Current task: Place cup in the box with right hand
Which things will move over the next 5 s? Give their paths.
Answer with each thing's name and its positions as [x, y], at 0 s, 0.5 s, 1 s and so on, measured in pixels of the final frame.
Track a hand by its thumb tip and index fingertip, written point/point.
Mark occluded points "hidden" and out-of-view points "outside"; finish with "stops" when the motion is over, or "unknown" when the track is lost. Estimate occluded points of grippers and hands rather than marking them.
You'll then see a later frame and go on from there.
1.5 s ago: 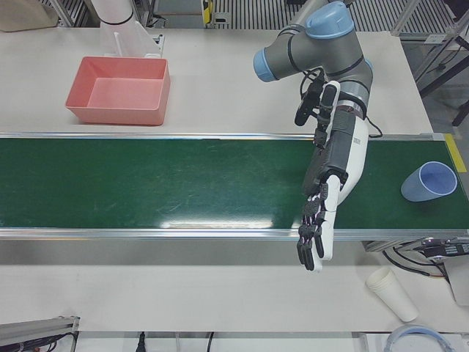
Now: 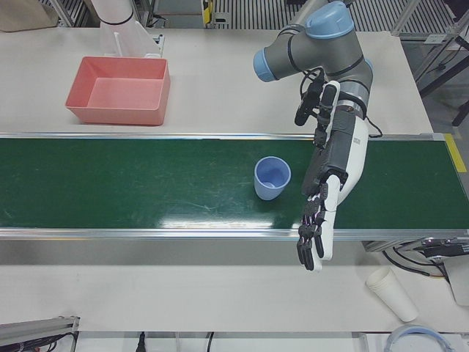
blue plastic cup: [272, 178] [217, 178] [162, 178] [112, 178] [64, 178] [16, 178] hidden hidden hidden hidden hidden

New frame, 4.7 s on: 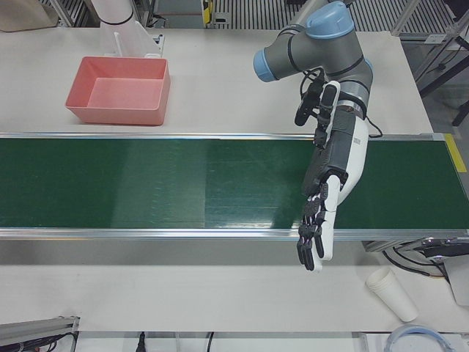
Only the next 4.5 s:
blue plastic cup: hidden hidden hidden hidden hidden hidden [70, 48] [96, 86] [103, 89] [106, 87]
left robot hand: outside outside outside outside outside outside [69, 15]/[83, 42] [61, 3]/[85, 41] [37, 1]/[51, 50] outside

